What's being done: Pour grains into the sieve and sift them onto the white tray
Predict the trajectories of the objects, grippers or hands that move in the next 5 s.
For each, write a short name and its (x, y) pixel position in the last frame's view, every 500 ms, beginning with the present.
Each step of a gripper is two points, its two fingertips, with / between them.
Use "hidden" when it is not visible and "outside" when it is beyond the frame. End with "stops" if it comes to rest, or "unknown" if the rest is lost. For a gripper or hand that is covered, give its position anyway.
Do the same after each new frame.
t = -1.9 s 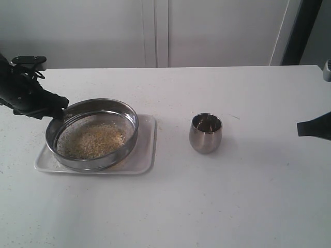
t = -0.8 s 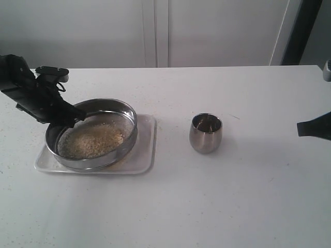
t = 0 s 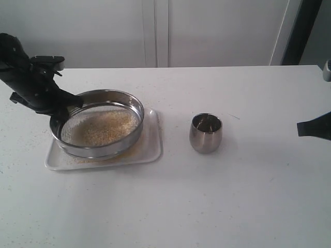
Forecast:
round metal sieve: (97, 125) (77, 114) (92, 116) (90, 118) (94, 112) (95, 118) (94, 121) (83, 117) (62, 106) (69, 113) (76, 120)
robot's left gripper: (63, 113)/(68, 113) (46, 106)/(50, 105) (57, 112)/(62, 111) (56, 114)/(61, 113) (62, 109)/(67, 108) (64, 111)/(68, 110) (63, 114)/(68, 113) (46, 105)/(51, 105) (31, 91)/(36, 90) (39, 92)/(44, 91) (53, 105)/(58, 105)

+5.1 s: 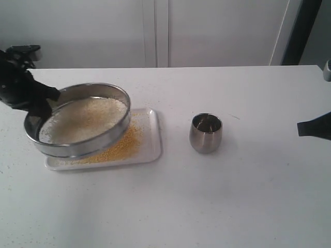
round metal sieve: (78, 121) (70, 114) (77, 108) (82, 106) (86, 103) (90, 102) (94, 108) (95, 112) (85, 111) (70, 100) (79, 110)
robot's left gripper: (43, 109)/(48, 109) (38, 93)/(43, 93) (58, 103)/(62, 103) (54, 107)/(58, 107) (56, 107)/(61, 107) (55, 99)/(59, 99) (39, 100)/(44, 101) (35, 91)/(40, 91) (45, 96)/(50, 96) (47, 96)/(51, 95) (34, 96)/(39, 95)

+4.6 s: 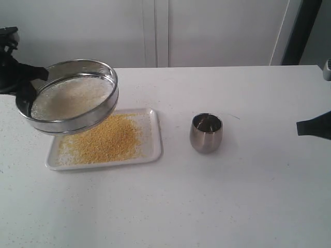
round metal sieve: (67, 97) (82, 113) (86, 113) (68, 95) (54, 99) (59, 103) (72, 111) (68, 110) (92, 136) (79, 132) (82, 117)
robot's left gripper: (37, 93)/(41, 92) (56, 107)/(61, 107) (53, 97)/(57, 97) (59, 101)/(64, 101) (47, 110)/(52, 109) (28, 105)/(33, 106) (32, 91)/(37, 91) (42, 102)/(46, 103) (66, 106)/(70, 108) (50, 104)/(55, 104) (48, 104)/(52, 105)

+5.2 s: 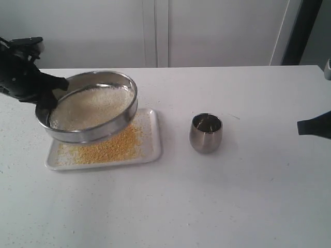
round metal sieve: (87, 108) (86, 127) (87, 107) (82, 123) (84, 116) (81, 129) (78, 128) (72, 90) (74, 73) (78, 93) (80, 116)
robot's left gripper: (51, 101)/(56, 100) (59, 100)/(63, 101) (57, 96)/(61, 96) (52, 106)/(56, 106) (54, 101)/(59, 102) (55, 104)/(60, 105) (61, 100)/(65, 100) (35, 69)/(39, 69) (34, 67)/(39, 66) (27, 98)/(32, 97) (24, 103)/(29, 102)

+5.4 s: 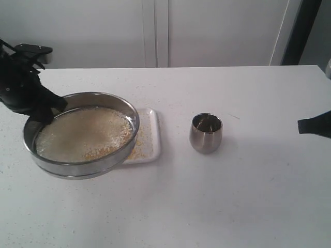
round metal sieve: (81, 135) (70, 152) (76, 196) (99, 199) (101, 204) (103, 203) (105, 201) stops
robot's left gripper: (45, 115)/(50, 116) (36, 128)/(42, 128) (47, 167)/(52, 168) (67, 167)/(72, 168) (70, 177)/(75, 178) (71, 174)/(76, 174) (62, 179)/(86, 182) (58, 184)/(90, 188) (58, 171)/(90, 174) (59, 163)/(79, 166) (36, 169)/(38, 170)

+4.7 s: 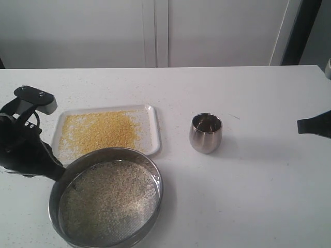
robot's left gripper: (57, 164)/(59, 165) (27, 165)/(29, 166) (4, 157)/(6, 157) outside outside outside outside outside outside outside outside

